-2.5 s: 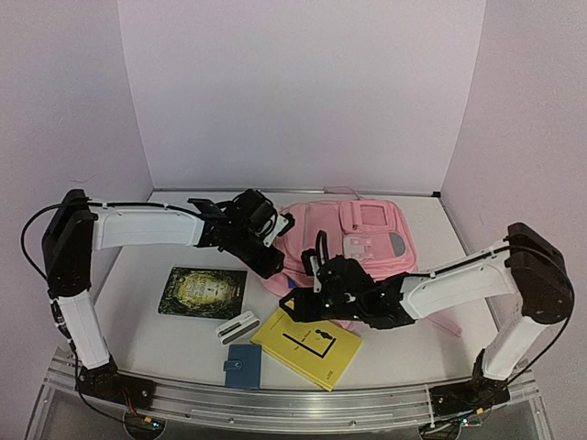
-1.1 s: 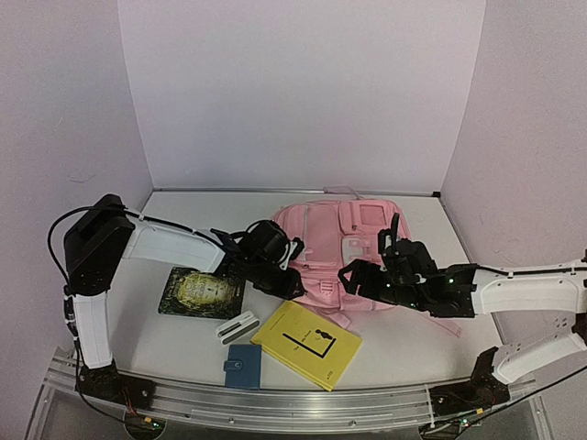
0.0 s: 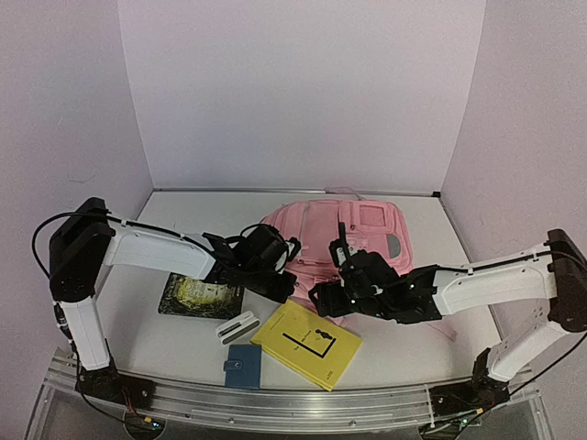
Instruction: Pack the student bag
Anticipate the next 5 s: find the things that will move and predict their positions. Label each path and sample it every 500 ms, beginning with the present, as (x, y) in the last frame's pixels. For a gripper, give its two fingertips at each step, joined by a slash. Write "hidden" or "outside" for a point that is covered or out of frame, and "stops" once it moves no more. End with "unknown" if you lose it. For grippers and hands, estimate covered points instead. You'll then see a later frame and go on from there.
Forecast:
pink backpack: (338, 254) (334, 250) (331, 248) (326, 253) (321, 258) (317, 261) (317, 263) (316, 265) (312, 267) (308, 270) (305, 273)
left gripper: (293, 295)/(288, 301) (285, 283)/(280, 289) (280, 279)/(276, 285) (265, 269)/(262, 275) (250, 260)/(248, 264) (238, 253)/(236, 256) (237, 256)/(235, 259) (236, 255)/(235, 258) (235, 248)/(234, 251) (235, 242)/(234, 244) (234, 239)/(233, 241)
right gripper: (309, 291)/(313, 301) (299, 288)/(303, 295) (296, 291)/(300, 297) (298, 281)/(302, 288) (300, 271)/(305, 279) (298, 264)/(302, 273) (268, 270)/(272, 277) (254, 274)/(258, 279) (275, 272)/(279, 278) (296, 270)/(300, 276) (288, 269)/(292, 276)

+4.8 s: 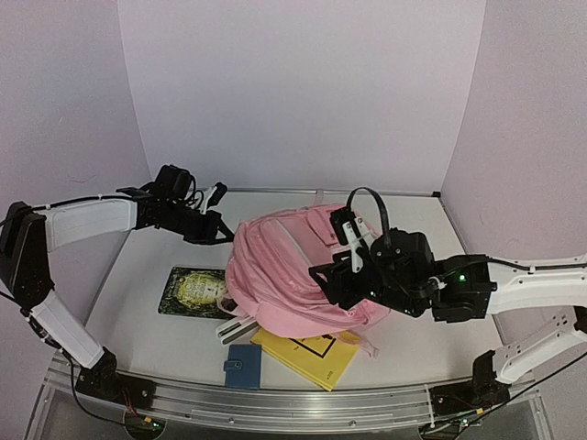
pink backpack: (305, 271) (305, 275) (308, 277) (320, 276) (333, 276) (326, 277) (311, 277) (305, 273) stops
left gripper: (235, 237)/(234, 240) (233, 241)/(232, 243) (235, 244)/(234, 247) (244, 243)/(243, 245) (254, 242)/(253, 244) (248, 228)/(247, 231) (223, 221)/(219, 226) (201, 238)/(189, 250) (220, 261)/(196, 278) (233, 276)/(211, 291) (232, 284)/(217, 295)
right gripper: (309, 269)/(313, 275) (256, 270)/(260, 277) (231, 269)/(235, 275) (264, 261)/(267, 267) (296, 253)/(299, 259) (277, 258)/(282, 266) (232, 255)/(240, 269) (229, 241)/(240, 263) (297, 273)/(305, 290) (326, 301)/(332, 308) (330, 307)/(334, 313)

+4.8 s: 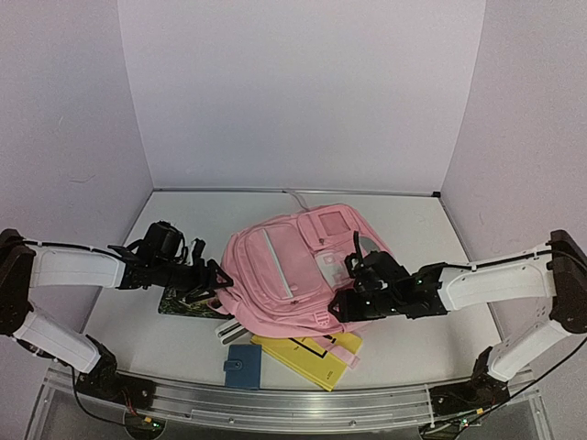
pink backpack: (305, 273) (306, 274) (304, 277) (302, 279) stops
left gripper: (233, 282)/(216, 294) (229, 287)/(219, 295) (226, 286)/(219, 292) (223, 285)/(220, 288) (222, 277)/(220, 281) (222, 269)/(220, 273) (225, 255)/(222, 259) (230, 226)/(228, 231) (237, 258)/(235, 263) (244, 295)/(242, 299) (244, 302)/(242, 305)
right gripper: (328, 306)/(333, 313) (326, 310)/(330, 315) (306, 312)/(310, 318) (287, 313)/(291, 320) (275, 309)/(279, 316) (258, 304)/(263, 311) (241, 289)/(246, 298) (292, 250)/(297, 261) (302, 250)/(307, 260) (309, 253)/(313, 262) (294, 268)/(298, 276)

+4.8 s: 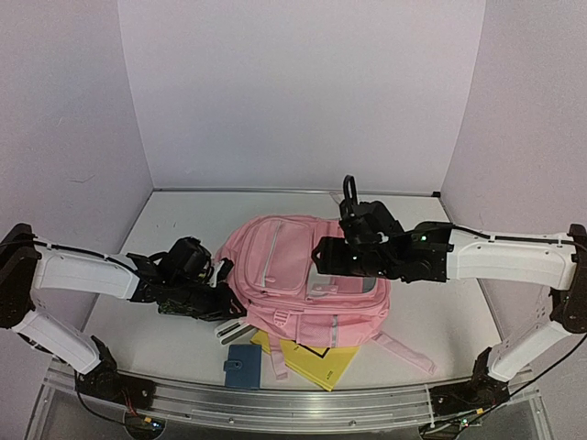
left gripper: (247, 312)/(245, 315) (240, 290)/(239, 294) (235, 283)/(234, 287) (234, 281)/(233, 285) (228, 265)/(226, 268) (231, 245)/(230, 249) (231, 246)/(231, 249) (230, 247)/(229, 250) (231, 247)/(230, 250) (231, 229)/(230, 233) (251, 222)/(250, 225)
right gripper: (312, 254)/(316, 263) (273, 284)/(276, 290) (253, 291)/(257, 296) (247, 292)/(250, 299) (254, 293)/(257, 299) (268, 292)/(271, 297) (251, 267)/(254, 274) (231, 277)/(234, 284) (231, 282)/(235, 289) (274, 261)/(278, 268) (291, 254)/(294, 260)

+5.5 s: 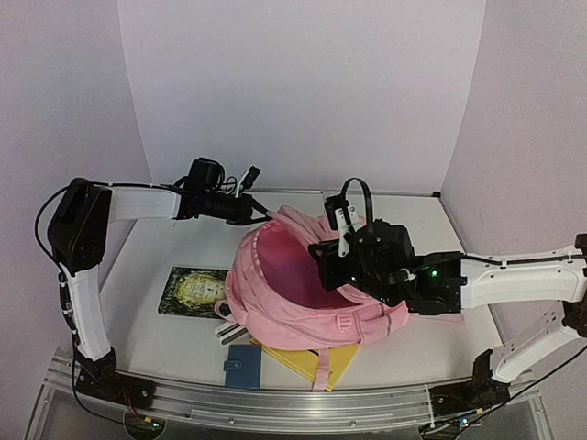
pink backpack: (312, 283) (313, 282) (314, 281) (321, 273) (352, 267) (364, 265) stops
left gripper: (271, 214)/(271, 218) (281, 211)/(283, 219) (286, 208)/(290, 220) (255, 195)/(252, 201) (210, 231)/(202, 239) (182, 260)/(161, 280) (178, 276)/(156, 295) (178, 277)/(162, 290) (177, 275)/(167, 285) (176, 272)/(168, 281) (174, 269)/(168, 277)
right gripper: (308, 247)/(311, 253) (312, 243)/(315, 249) (316, 240)/(318, 246) (329, 233)/(328, 243) (329, 233)/(328, 244) (260, 250)/(264, 269) (237, 268)/(240, 284) (235, 277)/(239, 288) (232, 276)/(240, 285) (235, 273)/(242, 282) (241, 272)/(245, 280)

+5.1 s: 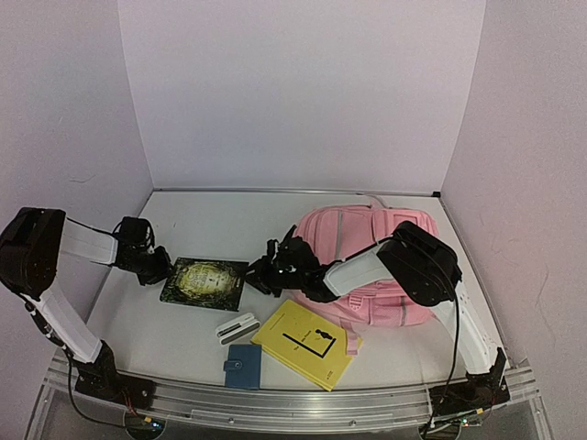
dark green book: (205, 283) (207, 278) (216, 263) (247, 284) (266, 306) (266, 306) (266, 306) (254, 281) (245, 250) (245, 240) (249, 237)
left gripper: (173, 269)/(168, 277) (184, 265)/(172, 276) (191, 253)/(174, 270) (198, 267)/(180, 284) (218, 288)/(202, 301) (230, 285)/(215, 297) (235, 292)/(222, 301) (218, 263)/(211, 270) (202, 234)/(197, 241) (198, 225)/(194, 232) (203, 219)/(192, 246)
right gripper: (242, 271)/(246, 280) (239, 262)/(243, 269) (244, 246)/(248, 252) (282, 273)/(286, 279) (309, 302)/(313, 309) (300, 309)/(313, 321) (296, 309)/(316, 329) (300, 285)/(321, 307) (289, 263)/(304, 285) (264, 249)/(289, 278) (265, 242)/(280, 259)

